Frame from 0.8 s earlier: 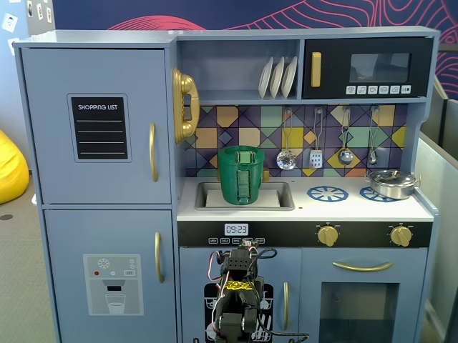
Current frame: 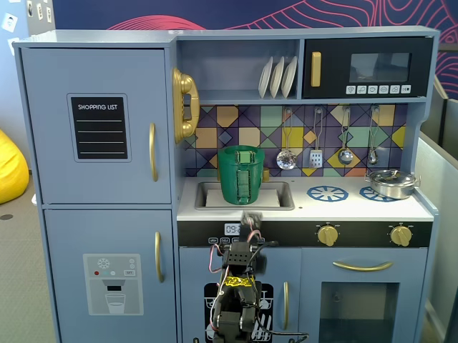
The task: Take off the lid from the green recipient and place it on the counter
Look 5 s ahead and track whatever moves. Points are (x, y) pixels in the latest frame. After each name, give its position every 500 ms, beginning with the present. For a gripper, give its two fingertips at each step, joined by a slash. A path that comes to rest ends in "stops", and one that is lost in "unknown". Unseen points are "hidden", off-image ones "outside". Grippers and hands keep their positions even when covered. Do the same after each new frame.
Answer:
round green lid: (241, 155) (241, 155) (241, 155) (241, 155) (241, 155) (241, 155) (241, 155) (242, 146) (291, 142) (326, 167) (331, 190)
black robot gripper: (248, 243)/(253, 244) (238, 195)/(244, 195) (233, 168)/(251, 169) (230, 160)/(256, 161) (231, 156)/(255, 158) (232, 156)/(253, 156) (238, 157)/(251, 156) (239, 149)/(252, 147) (283, 148)/(294, 145) (315, 169)/(326, 168) (322, 186)/(334, 187)

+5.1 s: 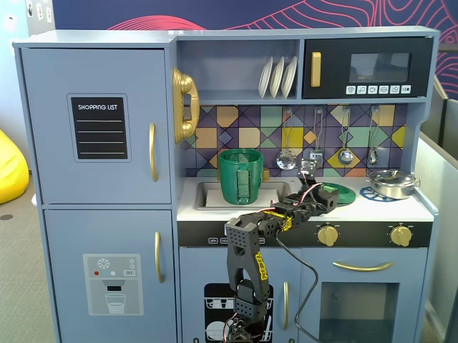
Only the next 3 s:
black robot gripper: (323, 189)/(334, 191) (321, 191)/(335, 194) (316, 189)/(331, 191) (289, 212)/(300, 214) (262, 235)/(270, 236) (241, 255)/(246, 255) (242, 264)/(247, 264)

